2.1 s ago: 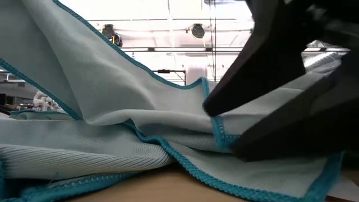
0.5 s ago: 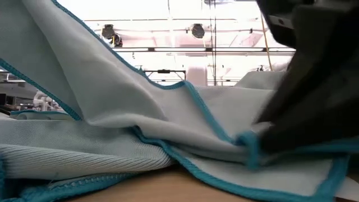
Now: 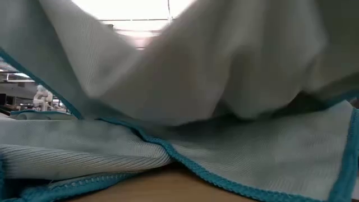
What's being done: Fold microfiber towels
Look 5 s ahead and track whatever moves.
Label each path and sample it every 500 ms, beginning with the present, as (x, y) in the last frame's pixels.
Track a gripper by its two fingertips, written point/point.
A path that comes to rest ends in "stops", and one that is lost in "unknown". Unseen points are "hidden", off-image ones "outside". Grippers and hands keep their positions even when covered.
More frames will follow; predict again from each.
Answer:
light blue towel with teal trim: (188, 90) (189, 102) (191, 115) (189, 120) (188, 124) (188, 124) stops
robot's right gripper: outside outside outside/(306, 12) (289, 29)/(270, 46) outside outside outside (41, 23)/outside outside/(320, 114) outside/(311, 89) outside/(299, 76)

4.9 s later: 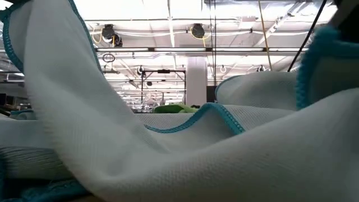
light blue towel with teal trim: (185, 125) (185, 125) (184, 125) (183, 126) (183, 124) (188, 115) (190, 106) (200, 97) (185, 62) (180, 32) (182, 50)
robot's left gripper: outside outside outside outside outside outside (22, 23)/(19, 23) outside (79, 1)/(78, 1) outside outside
robot's right gripper: outside/(299, 64) outside/(288, 76) (304, 75)/(257, 68) (287, 85)/(264, 80) (271, 84)/(269, 83) outside outside outside outside outside outside

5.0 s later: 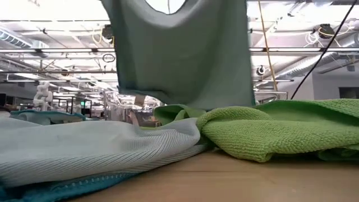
light blue towel with teal trim: (182, 50) (157, 59) (137, 59) (137, 59) (135, 62) (155, 62) (170, 69) (177, 77) (168, 70) (165, 70) (161, 68)

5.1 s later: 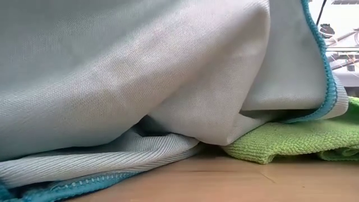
light blue towel with teal trim: (160, 67) (160, 67) (160, 67) (161, 69) (163, 70) (154, 67) (146, 67) (135, 65) (129, 65) (129, 66) (135, 67)
robot's right gripper: outside outside outside outside outside outside/(277, 35) outside (237, 57)/(231, 68) (250, 57)/(250, 59) (254, 41)/(254, 41) (277, 31)/(273, 36)

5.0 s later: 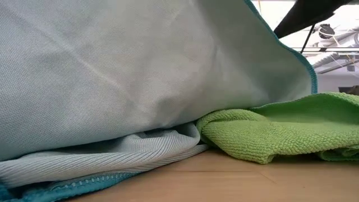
light blue towel with teal trim: (135, 67) (135, 67) (135, 67) (136, 67) (137, 64) (134, 62) (129, 62) (141, 67) (153, 73) (165, 79) (179, 71)
robot's right gripper: (277, 31)/(273, 36) (341, 70)/(324, 75) (316, 98)/(306, 102) (296, 102)/(293, 105) (297, 95)/(297, 95) (325, 6)/(325, 6) outside outside outside (245, 26)/(245, 26) outside

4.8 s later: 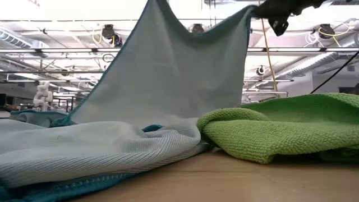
light blue towel with teal trim: (171, 76) (191, 65) (194, 70) (205, 65) (217, 59) (226, 55) (225, 57) (220, 60) (215, 57) (213, 54) (219, 59)
robot's right gripper: (252, 14)/(252, 14) outside (271, 14)/(271, 14) outside outside outside outside (278, 6)/(278, 6) outside outside outside

